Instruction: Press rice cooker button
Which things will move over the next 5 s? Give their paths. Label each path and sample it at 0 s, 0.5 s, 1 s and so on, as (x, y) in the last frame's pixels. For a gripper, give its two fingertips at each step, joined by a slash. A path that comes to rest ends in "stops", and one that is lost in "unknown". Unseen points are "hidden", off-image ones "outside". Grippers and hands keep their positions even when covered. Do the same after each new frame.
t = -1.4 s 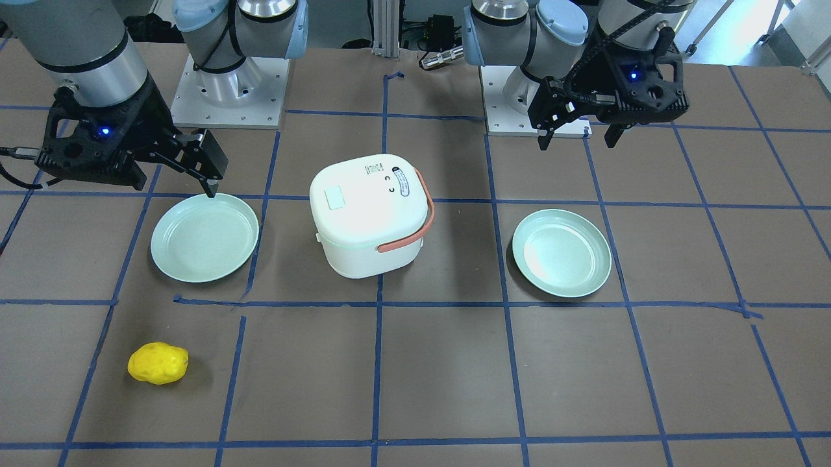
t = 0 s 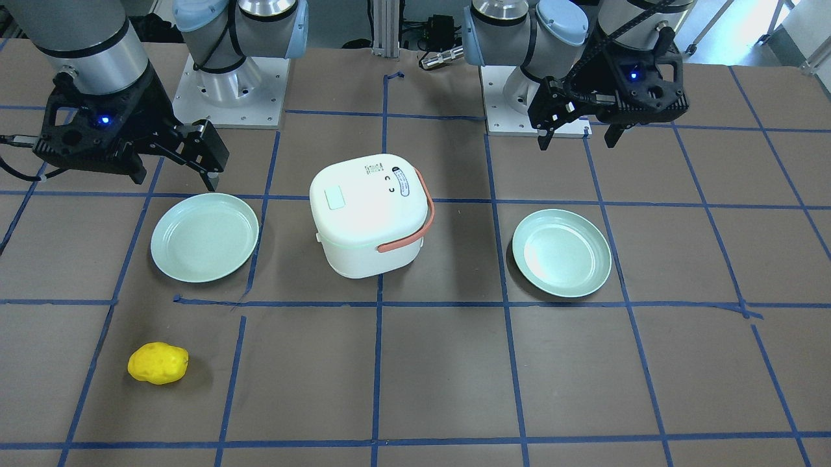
left gripper: (212, 189)/(139, 183) (213, 186)/(140, 179) (243, 185)/(191, 180) (277, 184)/(247, 181) (312, 183)/(303, 183) (323, 188)/(318, 188) (331, 194)/(326, 194) (334, 197)/(329, 197) stops

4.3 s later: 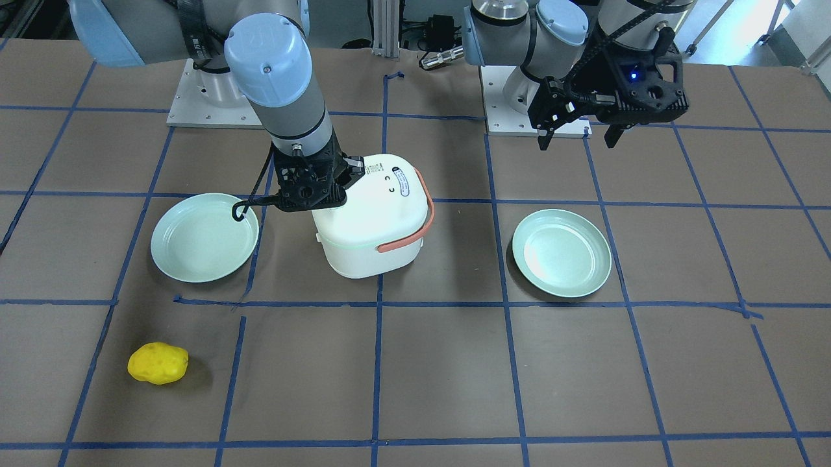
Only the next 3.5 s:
left gripper: (335, 200)/(330, 200) (335, 202)/(330, 202) (336, 195)/(331, 195) (334, 170)/(317, 170) (311, 146)/(245, 147) (262, 153)/(187, 152) (209, 166)/(133, 161) (174, 174)/(97, 167)

